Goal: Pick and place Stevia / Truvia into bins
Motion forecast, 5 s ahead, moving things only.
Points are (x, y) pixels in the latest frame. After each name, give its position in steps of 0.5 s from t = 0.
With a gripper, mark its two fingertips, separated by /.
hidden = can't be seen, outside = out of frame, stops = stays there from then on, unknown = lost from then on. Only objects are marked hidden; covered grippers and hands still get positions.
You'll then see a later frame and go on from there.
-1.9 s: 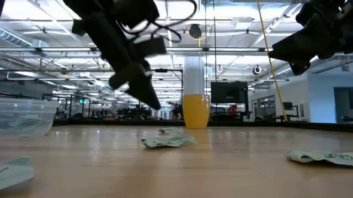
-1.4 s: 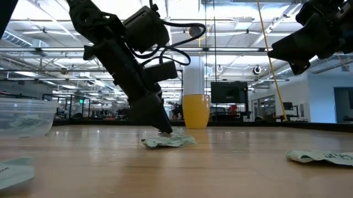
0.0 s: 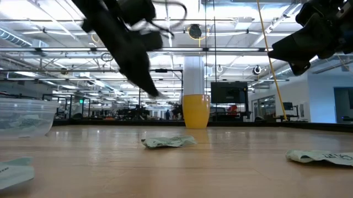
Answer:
green sweetener packet: (162, 98) (72, 76) (23, 102) (26, 126) stops
green sweetener packet: (323, 158) (323, 158) (323, 158) (323, 158) (323, 158) (323, 158) (324, 157) (314, 155) (288, 150) hidden hidden
robot's left gripper: (157, 96)/(157, 96) (56, 68)/(55, 67) (21, 98)/(21, 98) (86, 59)/(87, 57) (116, 53)/(117, 51) (121, 62)/(122, 61) (115, 83)/(115, 83) (115, 83)/(114, 83) (115, 83)/(114, 83) (116, 83)/(115, 82) (126, 77)/(126, 76)
robot's right gripper: (270, 52)/(266, 58) (270, 53)/(267, 59) (270, 53)/(266, 59) (271, 41)/(267, 49) (259, 40)/(250, 48) (287, 95)/(269, 101) (311, 145)/(273, 146) (318, 185)/(278, 171) (284, 183)/(276, 181) (322, 101)/(321, 101) outside

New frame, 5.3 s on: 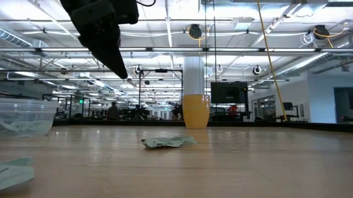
green sweetener packet: (169, 142) (169, 142) (169, 142) (167, 133) (165, 123) (163, 113) (111, 102) (58, 91) (24, 89) (15, 91) (11, 117)
robot's left gripper: (127, 77)/(127, 77) (130, 78)/(131, 77) (157, 77)/(156, 73) (179, 102)/(174, 97) (189, 137)/(187, 138) (174, 107)/(173, 107) (80, 84)/(80, 84) (50, 99)/(50, 99) (31, 91)/(30, 91) (29, 91)/(29, 90) (30, 91)/(27, 91)
robot's right gripper: outside outside outside outside/(326, 1) (271, 6)/(269, 11) (271, 7)/(269, 12) (273, 13)/(270, 17) (263, 41)/(262, 44) (260, 35)/(258, 39) (260, 36)/(257, 40) (257, 33)/(251, 41)

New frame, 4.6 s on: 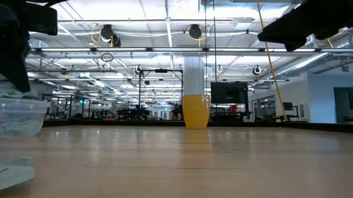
green sweetener packet: (15, 91) (10, 123) (10, 123) (10, 123) (10, 123) hidden (10, 123) stops
green sweetener packet: (9, 173) (9, 173) (9, 173) (9, 173) (9, 173) (9, 173) (12, 180) (74, 151) hidden hidden hidden
robot's left gripper: (28, 91)/(27, 91) (35, 85)/(32, 84) (97, 21)/(90, 11) (112, 54)/(107, 51) (124, 50)/(125, 51) (125, 50)/(126, 51) (126, 50)/(127, 50) (125, 50)/(126, 50) (125, 50)/(126, 50) (130, 46)/(132, 45) (146, 43)/(149, 42)
robot's right gripper: (260, 38)/(256, 43) (258, 25)/(250, 34) (273, 9)/(257, 23) outside/(221, 1) outside/(64, 4) outside/(10, 140) (39, 195)/(47, 183) (100, 166)/(100, 166) outside outside outside

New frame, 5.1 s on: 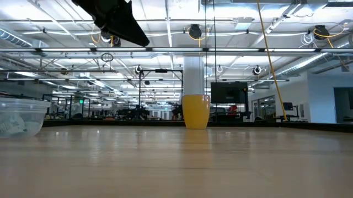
robot's left gripper: (147, 43)/(149, 42) (149, 41)/(151, 40) (127, 17)/(128, 15) (89, 38)/(90, 34) (83, 59)/(84, 54) stops
robot's right gripper: outside outside outside outside (319, 9)/(310, 17) (320, 26)/(311, 32) (313, 39)/(305, 44) (295, 51)/(291, 55) (288, 59)/(284, 61) (285, 59)/(281, 62) (285, 59)/(281, 61)

